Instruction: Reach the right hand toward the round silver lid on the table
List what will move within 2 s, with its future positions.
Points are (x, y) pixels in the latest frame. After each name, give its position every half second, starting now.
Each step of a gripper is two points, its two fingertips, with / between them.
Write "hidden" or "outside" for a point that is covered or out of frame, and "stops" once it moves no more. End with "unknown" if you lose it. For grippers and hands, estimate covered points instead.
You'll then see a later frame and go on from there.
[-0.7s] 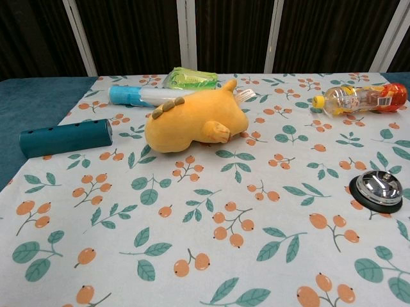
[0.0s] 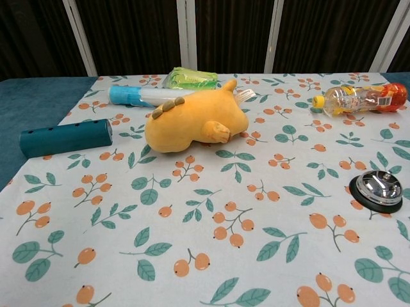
orange robot gripper: outside outside (395, 146)/(402, 141) (384, 160)/(391, 156) (381, 170)/(388, 168)

